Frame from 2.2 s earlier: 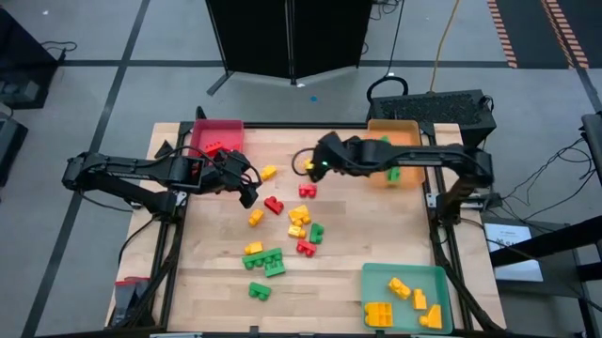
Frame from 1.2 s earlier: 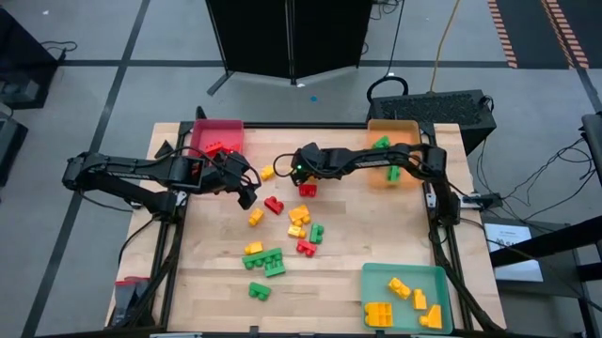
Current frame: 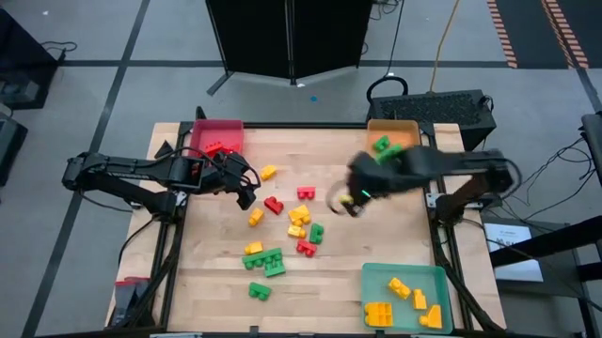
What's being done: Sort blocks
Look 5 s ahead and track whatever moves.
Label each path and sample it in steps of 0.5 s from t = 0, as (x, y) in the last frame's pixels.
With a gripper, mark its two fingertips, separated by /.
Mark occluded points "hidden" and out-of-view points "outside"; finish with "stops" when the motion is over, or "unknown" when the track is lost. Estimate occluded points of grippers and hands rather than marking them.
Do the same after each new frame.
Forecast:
robot's right gripper: (352, 191)/(358, 186) (388, 253)/(395, 249) (372, 283)/(378, 280) (374, 285)/(386, 279) (346, 264)/(357, 252) (298, 210)/(302, 193) (298, 219)/(296, 203) (299, 222)/(297, 206) (299, 214)/(297, 198) (298, 215)/(296, 196) (298, 220)/(298, 202)

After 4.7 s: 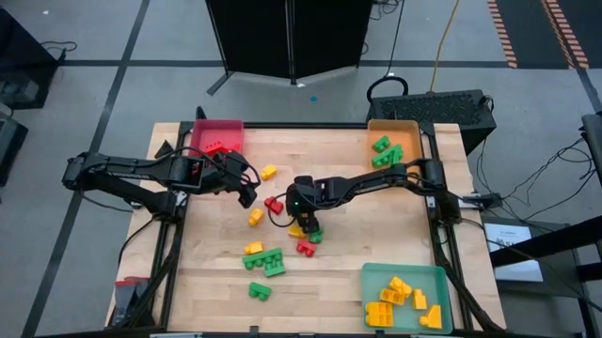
large yellow block: hidden hidden hidden hidden hidden (424, 320) (418, 318) (412, 316) stops
robot's right gripper: (298, 217)/(295, 198) (299, 218)/(298, 203) (299, 209)/(301, 195) (341, 232)/(346, 217) (401, 276)/(413, 262) (420, 299)/(434, 289) (413, 308)/(427, 296) (395, 298)/(409, 288) (338, 214)/(350, 199) (306, 180)/(315, 163) (301, 190)/(305, 173)

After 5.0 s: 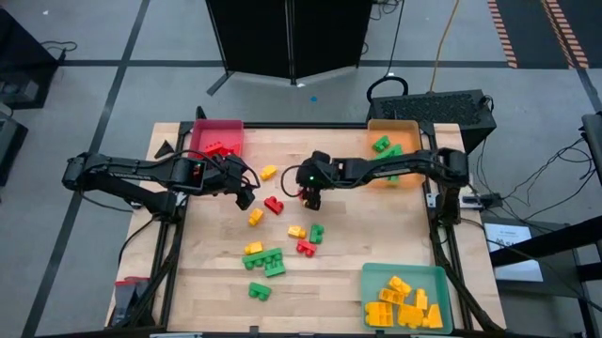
red block: (306, 192) (306, 192) (306, 192) (291, 169) (291, 129) (288, 128) (286, 136) (284, 143) (283, 149) (279, 153) (277, 153)
robot's left gripper: (243, 172)/(255, 185) (243, 172)/(255, 185) (243, 171)/(255, 184) (250, 168)/(262, 182) (272, 151)/(279, 169) (271, 135)/(275, 155) (280, 137)/(278, 159) (279, 132)/(276, 154) (286, 135)/(283, 156) stops
robot's right gripper: (301, 190)/(305, 173) (307, 197)/(310, 182) (309, 195)/(311, 187) (293, 177)/(296, 169) (288, 135)/(293, 127) (284, 135)/(289, 125) (281, 146)/(285, 134) (280, 154)/(284, 143) (278, 160)/(281, 148) (276, 165)/(278, 152) (274, 166)/(276, 154)

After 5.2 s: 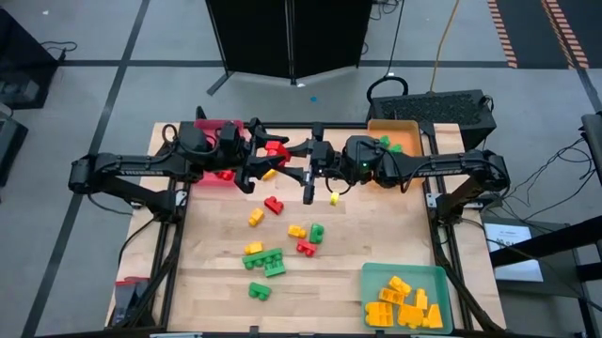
red block: (277, 153) (275, 149) (246, 123) hidden (227, 165) stops
robot's left gripper: (289, 139)/(286, 155) (285, 138)/(284, 151) (254, 115)/(262, 122) (215, 141)/(228, 143) (234, 148)/(250, 154) (230, 131)/(242, 137) (226, 134)/(238, 140) stops
robot's right gripper: (274, 166)/(276, 154) (274, 172)/(279, 149) (286, 166)/(293, 145) (287, 169)/(295, 148) (297, 197)/(300, 177) (269, 212)/(274, 195) (272, 215)/(280, 201) (262, 205)/(270, 191) (252, 200)/(261, 187) (260, 214)/(268, 200) (267, 213)/(271, 207)

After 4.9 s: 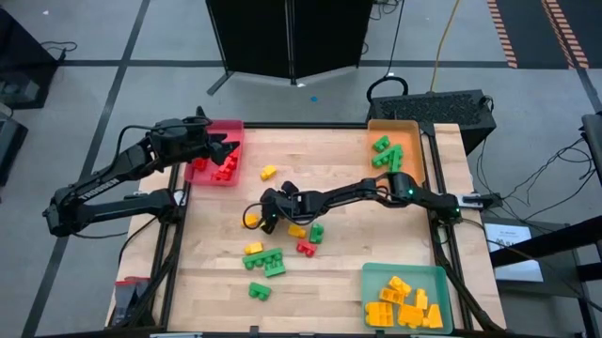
red block: hidden hidden (276, 110) (274, 112) (271, 114) (269, 117) stops
robot's left gripper: (226, 136)/(239, 143) (227, 133)/(239, 140) (232, 113)/(237, 123) (249, 111)/(248, 126) (261, 120)/(256, 138) (267, 123)/(259, 144) (272, 127)/(266, 146) (272, 126)/(266, 146) (270, 127)/(265, 141) (275, 129)/(272, 141) (274, 128)/(270, 140)
robot's right gripper: (266, 213)/(272, 205) (257, 193)/(261, 187) (260, 117)/(265, 110) (260, 109)/(264, 102) (259, 111)/(263, 104) (255, 117)/(258, 110) (253, 119)/(256, 112) stops

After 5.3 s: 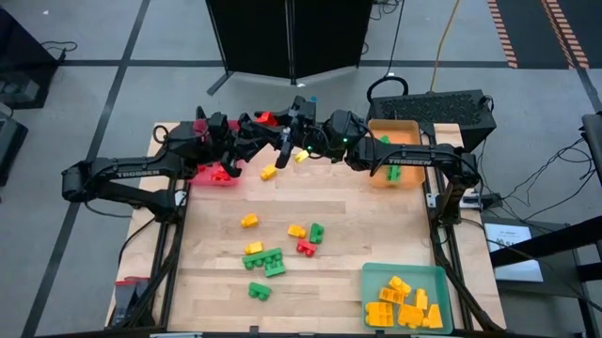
red block: (266, 119) (268, 121) (266, 118) (243, 115) (217, 130) hidden (229, 144) stops
small green block: (316, 233) (316, 233) (316, 233) (316, 233) (316, 233) (316, 233) (316, 233) hidden hidden hidden (328, 223)
robot's left gripper: (273, 131)/(271, 137) (274, 131)/(272, 137) (272, 125)/(270, 130) (251, 119)/(254, 122) (214, 135)/(220, 135) (212, 150)/(220, 150) (225, 154)/(240, 158) (227, 143)/(241, 148) (228, 147)/(241, 153) stops
robot's right gripper: (252, 121)/(255, 114) (251, 125)/(255, 115) (259, 115)/(267, 96) (305, 90)/(316, 69) (326, 93)/(338, 73) (324, 110)/(334, 89) (319, 164)/(323, 144) (303, 236)/(301, 218) (298, 255)/(299, 237) (300, 256)/(303, 239) (310, 253)/(313, 240)

